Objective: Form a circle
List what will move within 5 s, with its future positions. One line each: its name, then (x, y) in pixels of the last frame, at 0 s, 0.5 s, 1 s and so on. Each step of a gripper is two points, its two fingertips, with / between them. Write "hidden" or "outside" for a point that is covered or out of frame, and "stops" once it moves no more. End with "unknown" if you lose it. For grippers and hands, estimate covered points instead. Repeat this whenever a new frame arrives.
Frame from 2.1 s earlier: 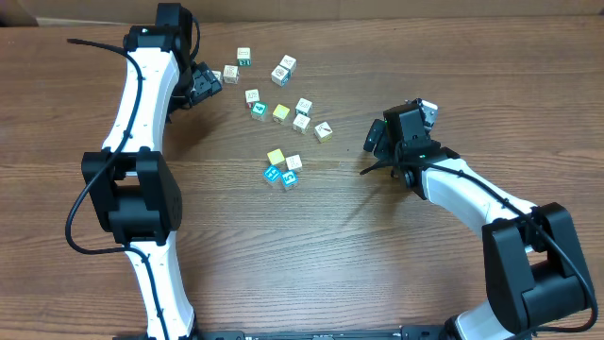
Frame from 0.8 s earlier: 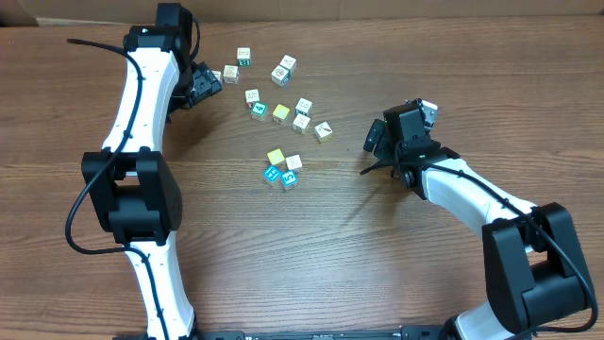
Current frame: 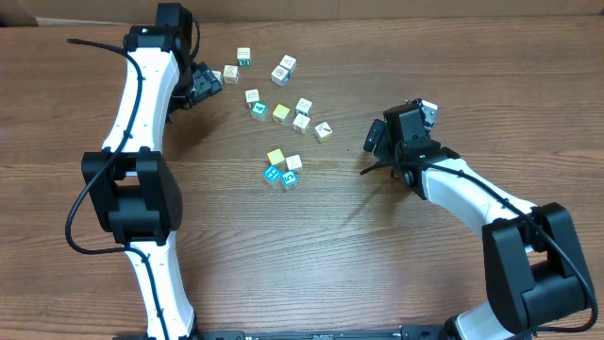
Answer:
robot's left gripper: (172, 118)/(208, 95) (170, 115)/(207, 92) (128, 72)/(173, 35) (99, 108)/(150, 67) (132, 97)/(184, 73) (183, 118)/(228, 116) (193, 169)/(236, 171) (193, 191)/(236, 194) (189, 202)/(233, 204) (173, 202)/(221, 204) (166, 197)/(217, 202)

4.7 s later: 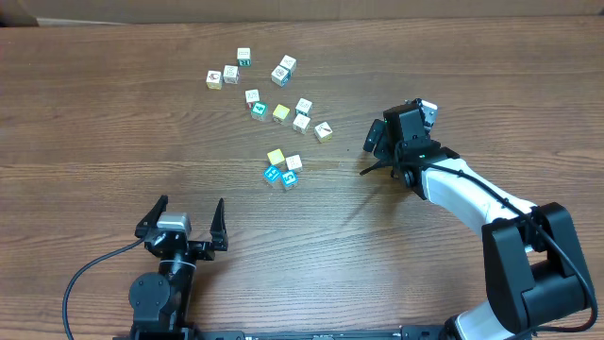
robot's right gripper: (376, 132)/(416, 146) (376, 132)/(416, 146) (377, 132)/(416, 146) (376, 132)/(416, 146) (377, 132)/(416, 146) (380, 116)/(421, 131) (417, 84)/(459, 106) (440, 105)/(482, 130) (440, 132)/(480, 157) (430, 145)/(469, 165) (418, 159)/(459, 169)

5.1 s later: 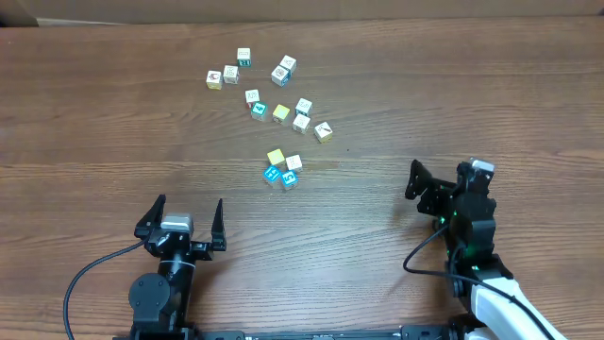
robot's right gripper: (417, 164)/(458, 173) (418, 185)/(458, 194) (421, 192)/(461, 201) (424, 196)/(464, 204) (419, 195)/(462, 196) (427, 190)/(472, 187) stops

